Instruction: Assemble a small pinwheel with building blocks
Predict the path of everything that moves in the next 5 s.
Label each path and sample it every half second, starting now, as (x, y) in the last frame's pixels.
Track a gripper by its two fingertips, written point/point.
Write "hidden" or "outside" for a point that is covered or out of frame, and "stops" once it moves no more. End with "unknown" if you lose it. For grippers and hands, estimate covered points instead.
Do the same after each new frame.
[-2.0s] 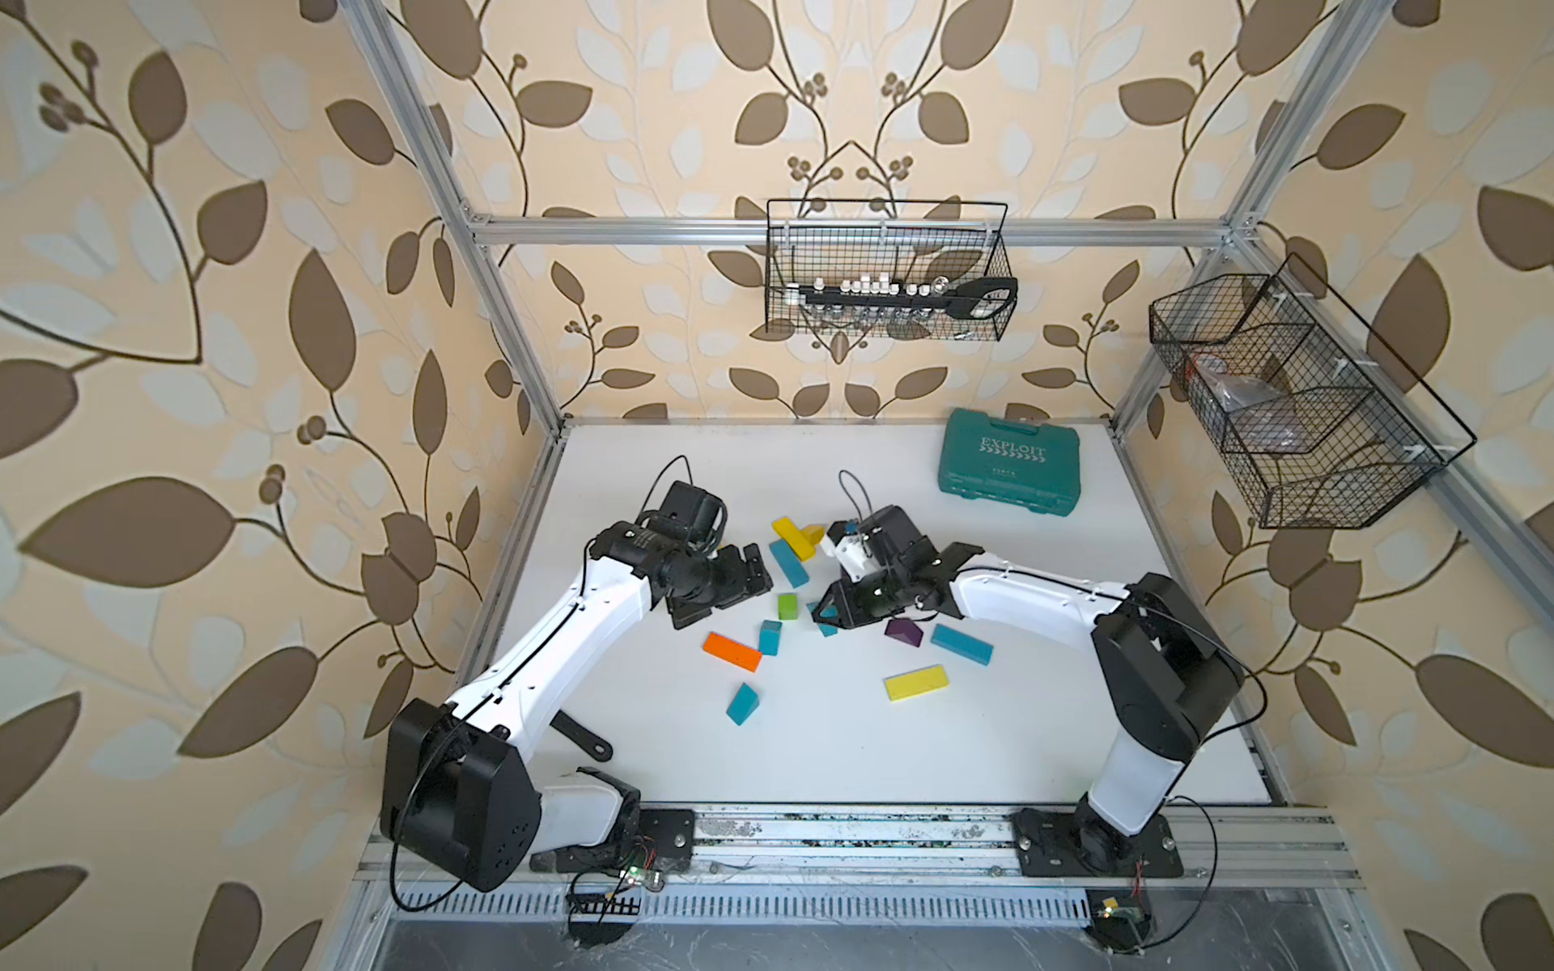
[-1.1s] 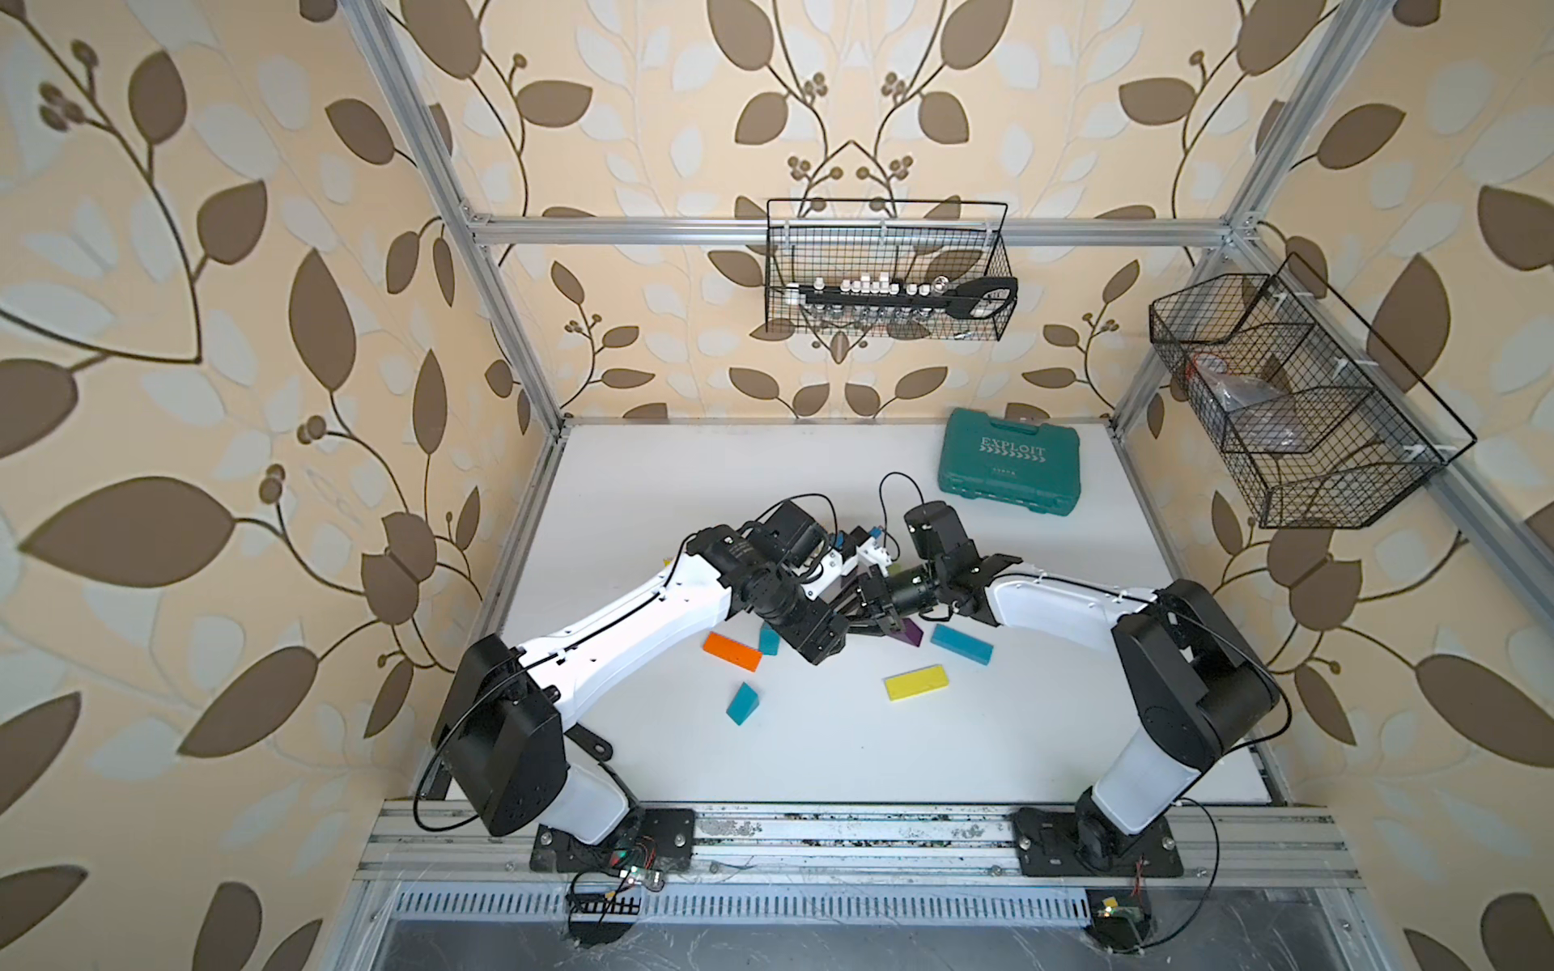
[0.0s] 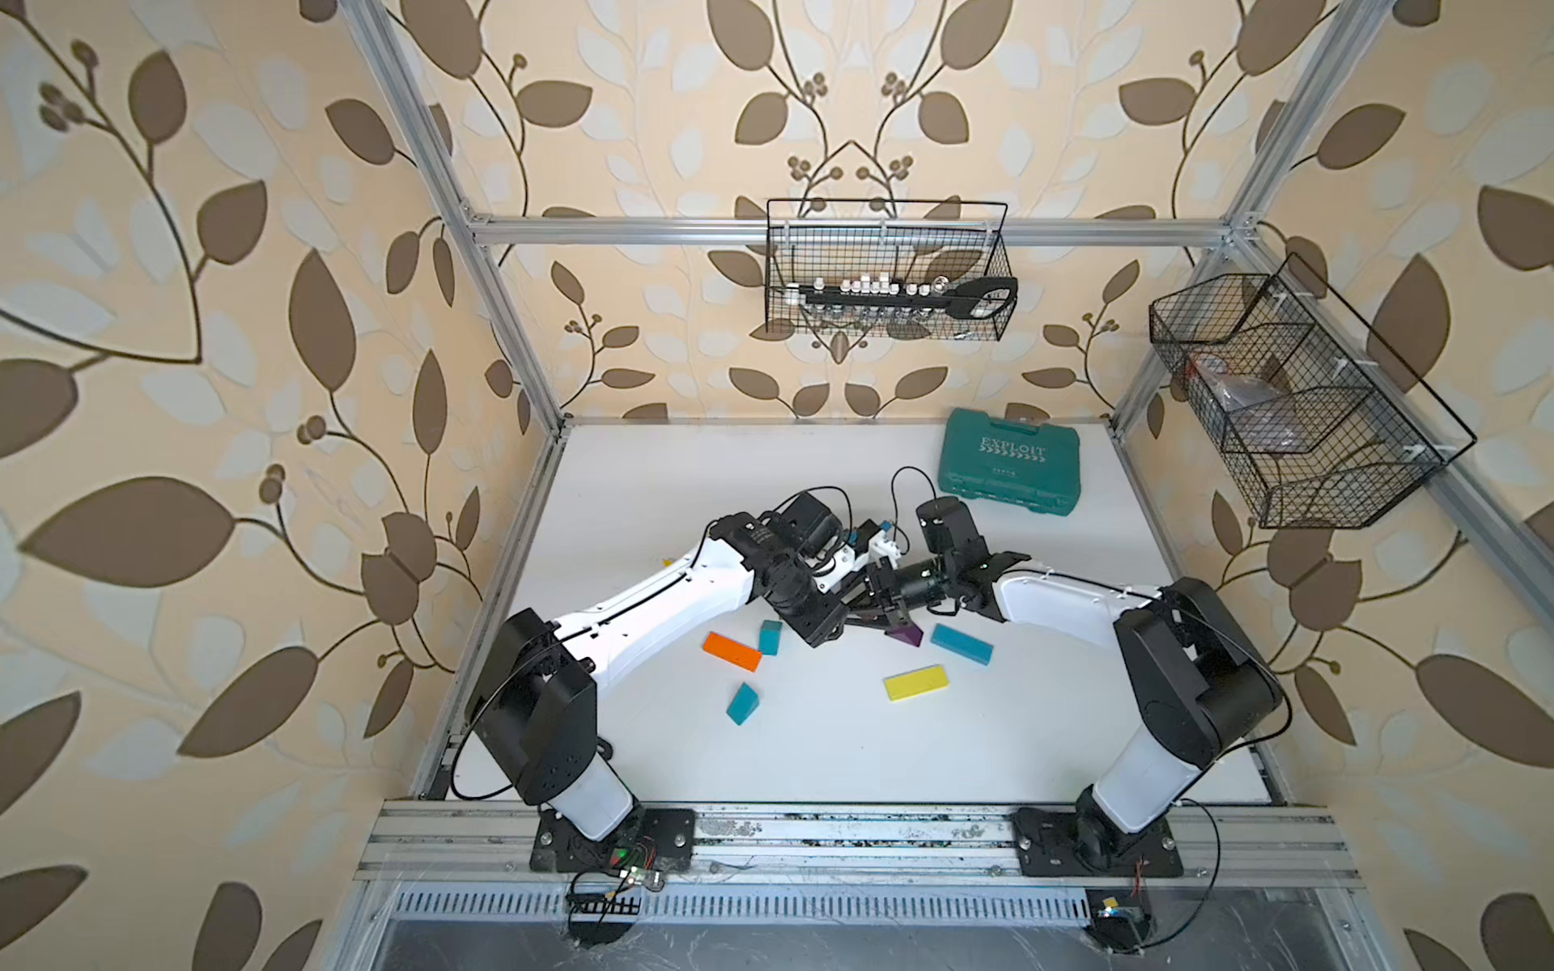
left gripper: (813, 646)/(840, 631) (775, 620)/(799, 613) (745, 585)/(770, 592) (739, 581)/(765, 585) (734, 582)/(761, 585) (717, 585)/(764, 585) (724, 598)/(780, 589) (729, 595)/(770, 584) (729, 591)/(759, 579) stops
right gripper: (843, 600)/(852, 617) (866, 589)/(875, 608) (886, 591)/(898, 610) (886, 595)/(898, 614) stops

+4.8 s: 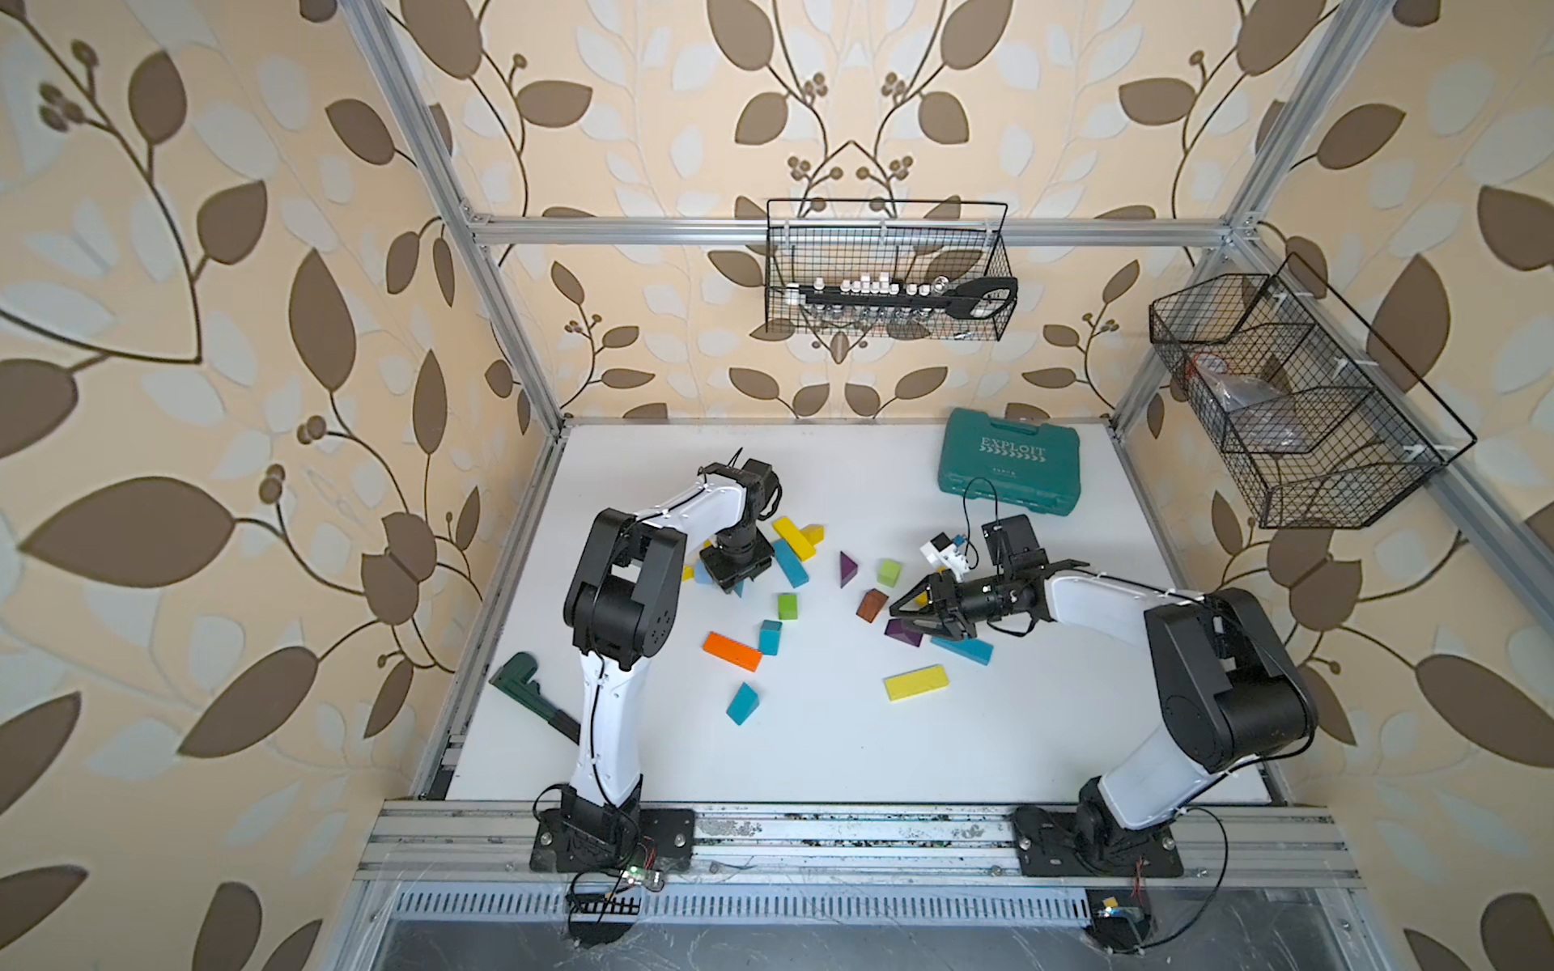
long orange block: (731, 651) (731, 651) (731, 651) (733, 651) (733, 654) (727, 653) (715, 640) (705, 629) (697, 620) stops
left gripper: (729, 590)/(753, 578) (719, 586)/(753, 572) (673, 635)/(744, 595) (681, 671)/(751, 624) (704, 668)/(746, 639) (708, 655)/(735, 641) (699, 632)/(727, 628) (691, 617)/(720, 617) (685, 608)/(714, 610) stops

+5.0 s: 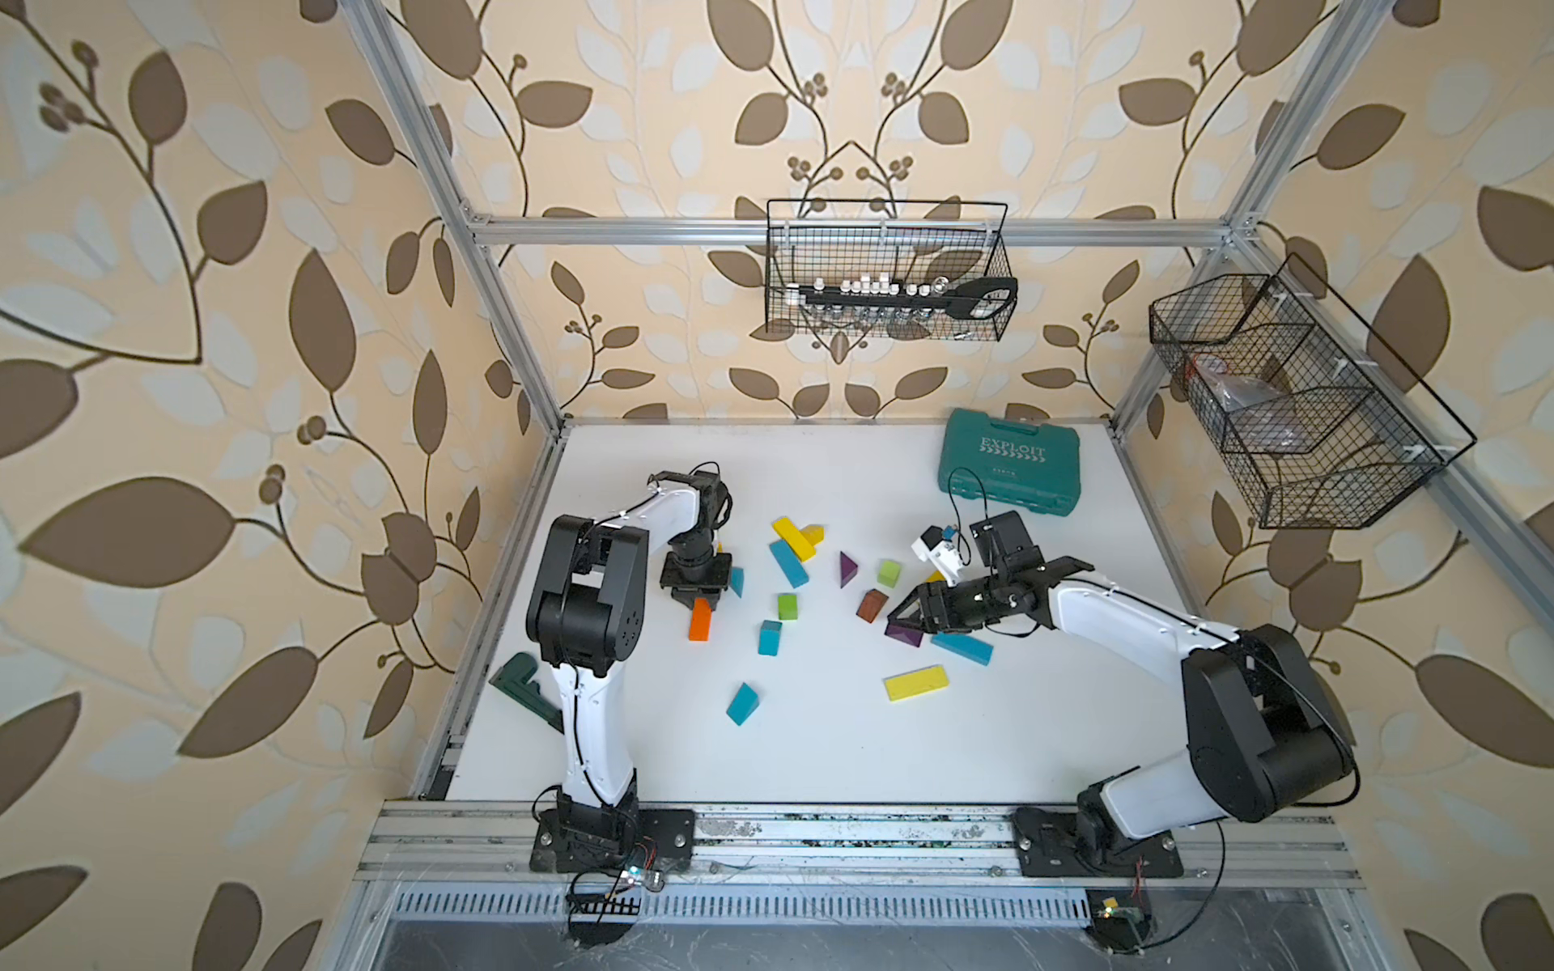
left gripper: (687, 602)/(716, 604) (685, 604)/(714, 607) (677, 590)/(721, 590) (740, 572)/(783, 564) (777, 561)/(818, 549) (776, 562)/(811, 551) (775, 563)/(804, 553) (772, 564)/(801, 555) stops
right gripper: (891, 609)/(906, 626) (891, 609)/(906, 626) (894, 607)/(908, 624) (916, 590)/(926, 610) (932, 579)/(939, 602) stops

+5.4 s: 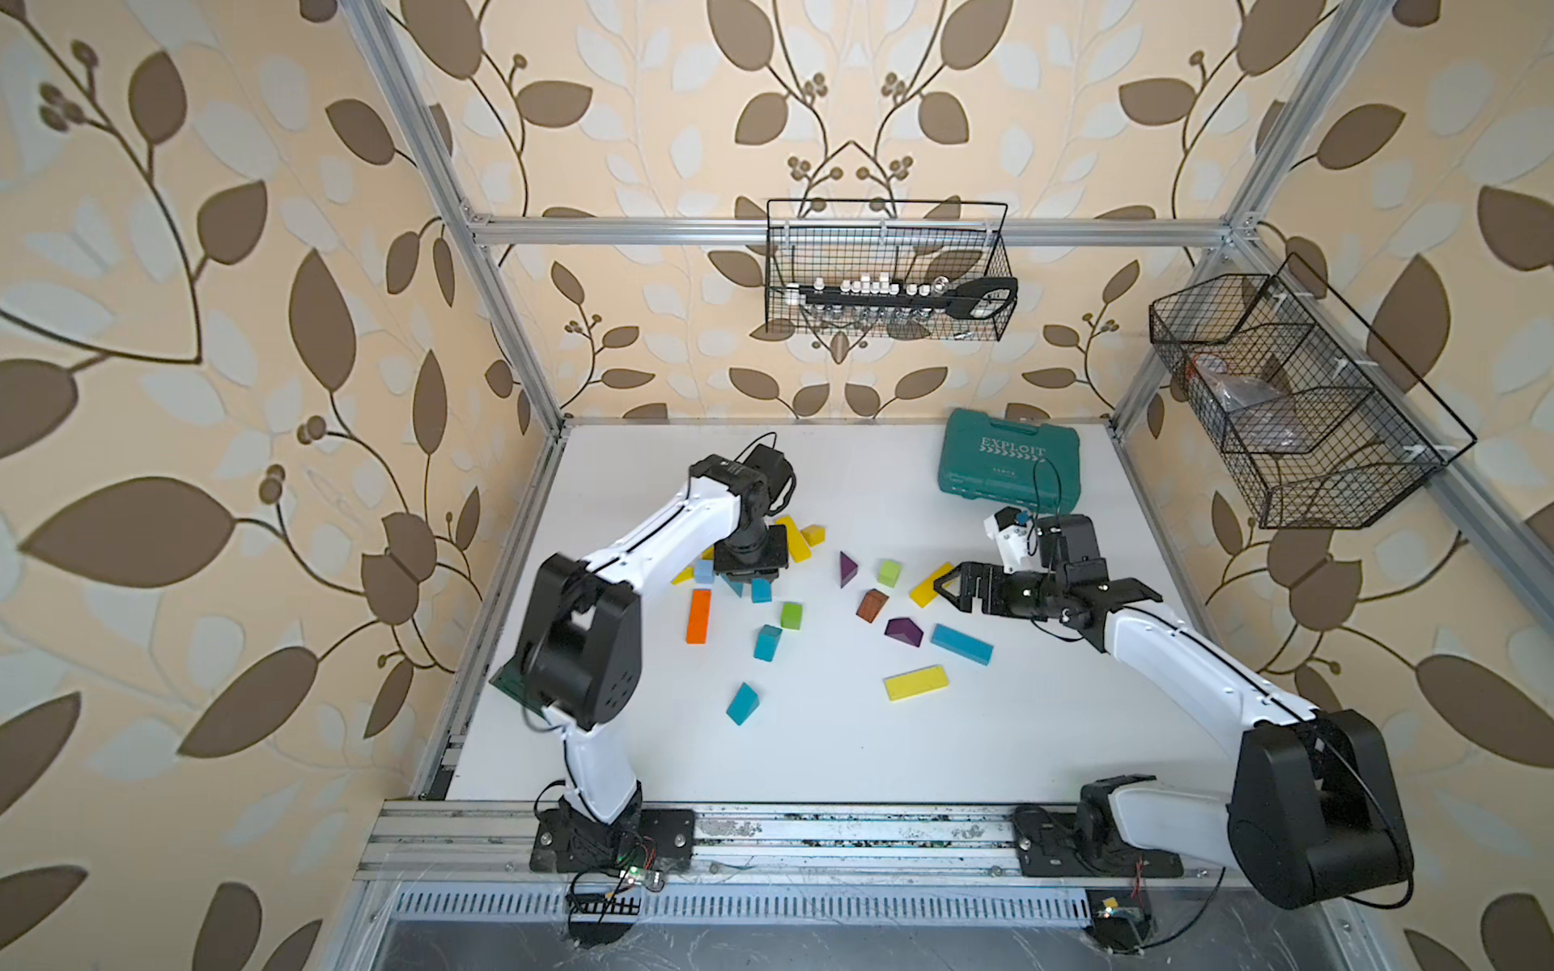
long teal block: (760, 578) (697, 697) (702, 699) (700, 701) (701, 702) (704, 702) hidden hidden hidden hidden hidden
left gripper: (745, 578)/(775, 575) (680, 699)/(711, 697) (685, 702)/(716, 694) (683, 714)/(715, 698) (685, 723)/(717, 703) (690, 723)/(721, 703) (688, 730)/(720, 711) (683, 729)/(714, 709) (677, 727)/(709, 708) (673, 723)/(704, 704) (677, 711)/(706, 692)

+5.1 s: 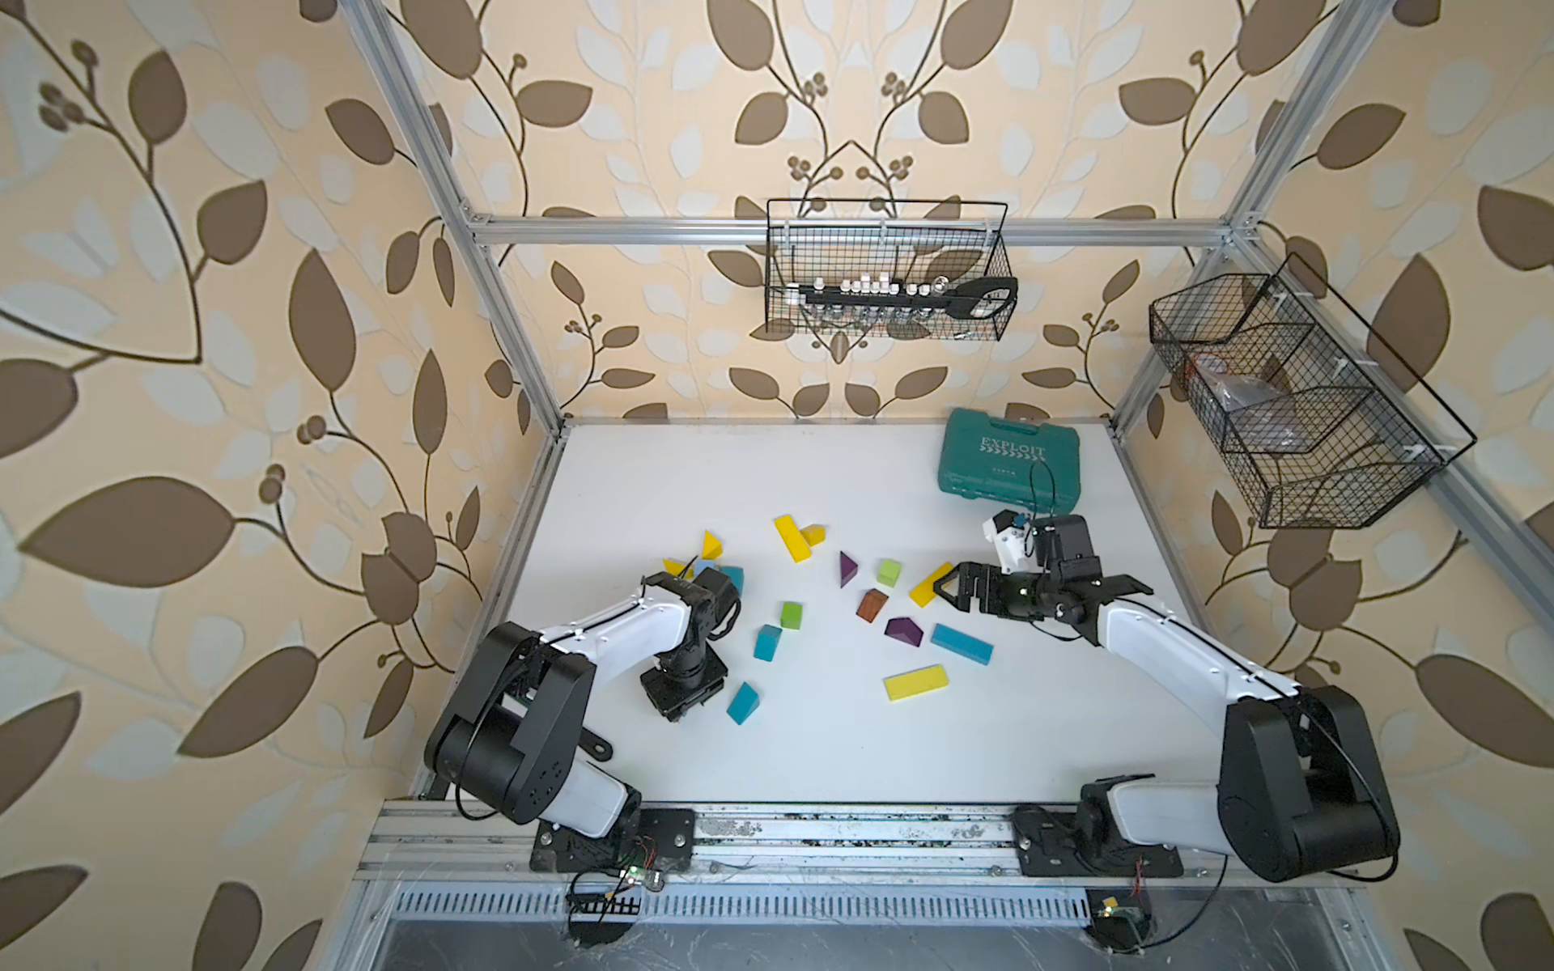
left gripper: (677, 709)/(707, 689) (680, 706)/(709, 687) (680, 699)/(709, 682) (653, 714)/(726, 663) (654, 691)/(721, 661) (656, 668)/(716, 660) (673, 663)/(707, 663) (675, 660)/(709, 658) stops

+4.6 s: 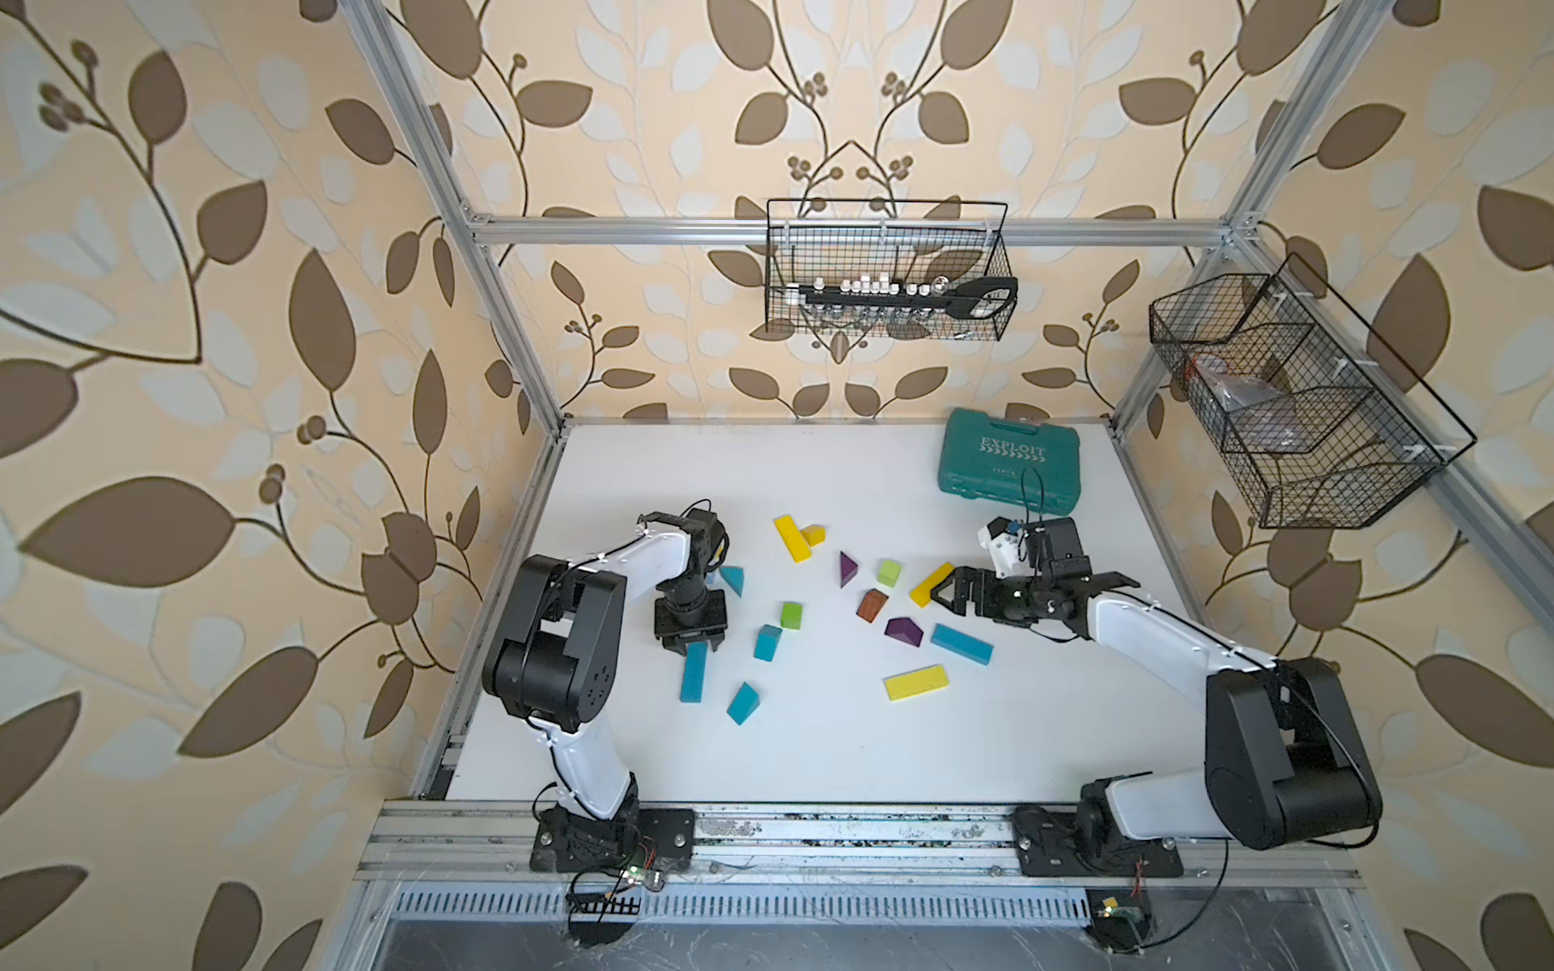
long yellow block: (794, 536) (794, 536) (794, 536) (794, 536) (794, 536) (794, 536) (811, 536) (842, 538) (873, 541) stops
small yellow wedge block: (813, 532) (813, 532) (813, 532) (813, 532) hidden hidden hidden hidden (906, 546) stops
left gripper: (677, 648)/(714, 648) (677, 650)/(713, 650) (676, 654)/(712, 652) (667, 652)/(711, 647) (646, 645)/(711, 631) (625, 637)/(711, 616) (620, 634)/(714, 609) (663, 625)/(750, 609) (732, 612)/(807, 609) (768, 608)/(809, 606) (779, 592)/(811, 592)
right gripper: (935, 583)/(942, 602) (935, 583)/(942, 602) (935, 583)/(942, 602) (913, 575)/(922, 595) (858, 555)/(870, 579) (804, 535)/(819, 562) (801, 524)/(816, 553) (843, 516)/(856, 546) (893, 507)/(904, 538) (926, 543)/(933, 577) (940, 549)/(945, 583)

